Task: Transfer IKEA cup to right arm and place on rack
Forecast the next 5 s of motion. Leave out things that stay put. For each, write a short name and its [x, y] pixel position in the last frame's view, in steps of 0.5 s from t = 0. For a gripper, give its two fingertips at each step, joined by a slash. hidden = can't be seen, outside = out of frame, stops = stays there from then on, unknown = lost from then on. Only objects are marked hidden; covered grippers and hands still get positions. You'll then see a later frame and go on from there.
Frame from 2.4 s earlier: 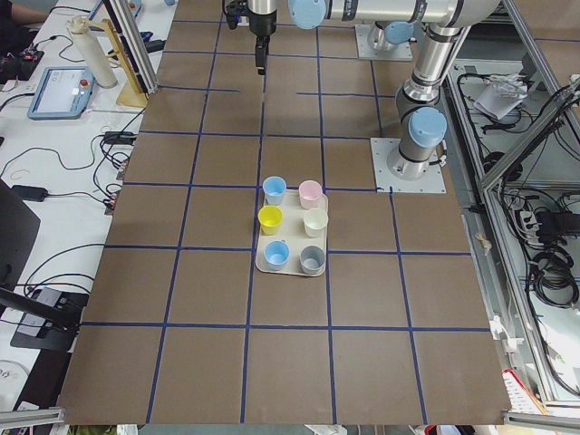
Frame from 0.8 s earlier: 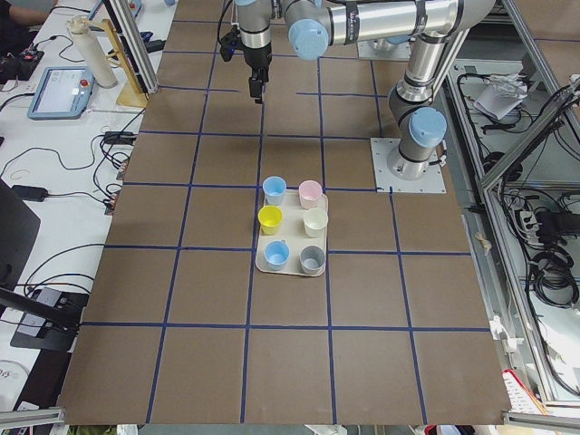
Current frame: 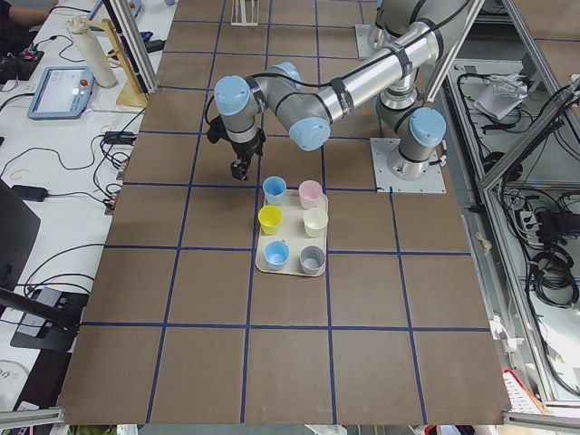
light blue cup: [275, 190] [275, 190] [275, 190] [275, 191] [272, 188] [270, 185] [263, 152] [252, 86] hidden hidden hidden
robot's left gripper: [247, 176]/[260, 154] [246, 200]/[261, 180] [253, 203]/[269, 184] [257, 204]/[273, 185] [261, 204]/[274, 188] [267, 196]/[267, 195] [253, 171]/[253, 170] [244, 93]/[245, 92] [241, 37]/[241, 36] outside outside

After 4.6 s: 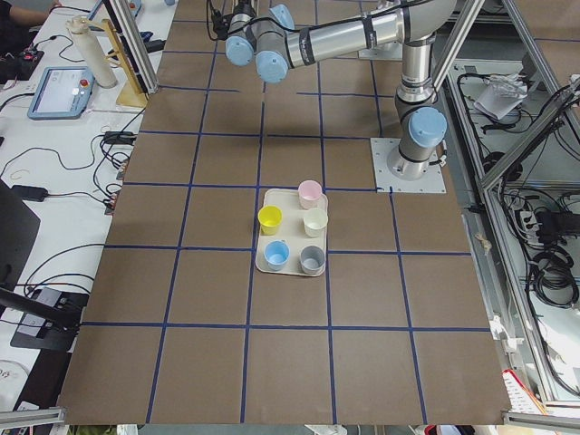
robot's left gripper: outside outside outside outside outside outside outside [255, 20]/outside [256, 63]/[249, 38] [255, 97]/[253, 73] [245, 83]/[249, 65]

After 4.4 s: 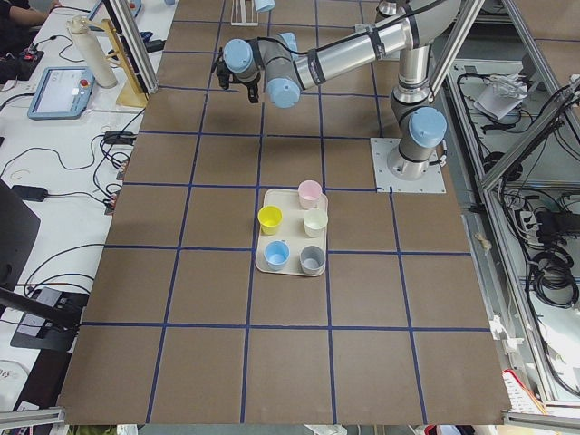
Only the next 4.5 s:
robot's left gripper: [256, 96]/[253, 71] [244, 85]/[249, 66] [257, 73]/[262, 56] [258, 75]/[262, 58] [259, 72]/[263, 55] stops

